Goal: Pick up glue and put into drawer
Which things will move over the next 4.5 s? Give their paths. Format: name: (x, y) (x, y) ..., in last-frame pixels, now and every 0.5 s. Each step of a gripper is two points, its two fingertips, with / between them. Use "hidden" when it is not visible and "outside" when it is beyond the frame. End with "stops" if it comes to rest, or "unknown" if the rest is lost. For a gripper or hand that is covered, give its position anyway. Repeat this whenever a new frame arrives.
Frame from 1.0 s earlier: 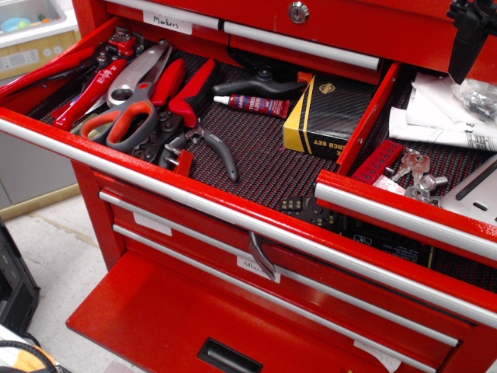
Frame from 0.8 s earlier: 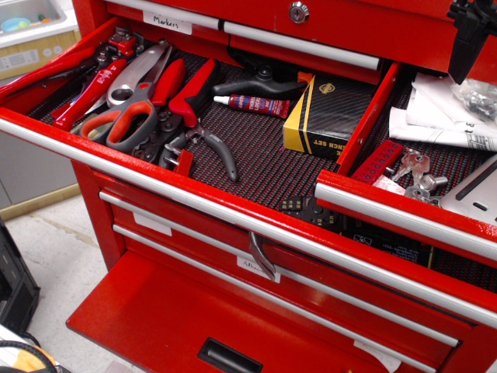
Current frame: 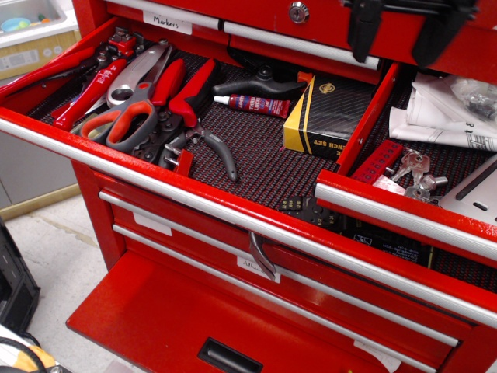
red glue tube with white cap: (253, 104) (253, 104) (253, 104) (253, 104) (253, 104) (254, 103) (256, 102) (255, 108) (259, 106) (319, 48)
black robot gripper: (360, 61)/(422, 65) (317, 75)/(371, 74) (312, 80)/(362, 70) (277, 87)/(310, 54) (256, 115)/(282, 82) (240, 121)/(265, 88) (238, 127)/(262, 93) (252, 120)/(259, 105) (256, 117)/(263, 104) (321, 58)/(329, 46)

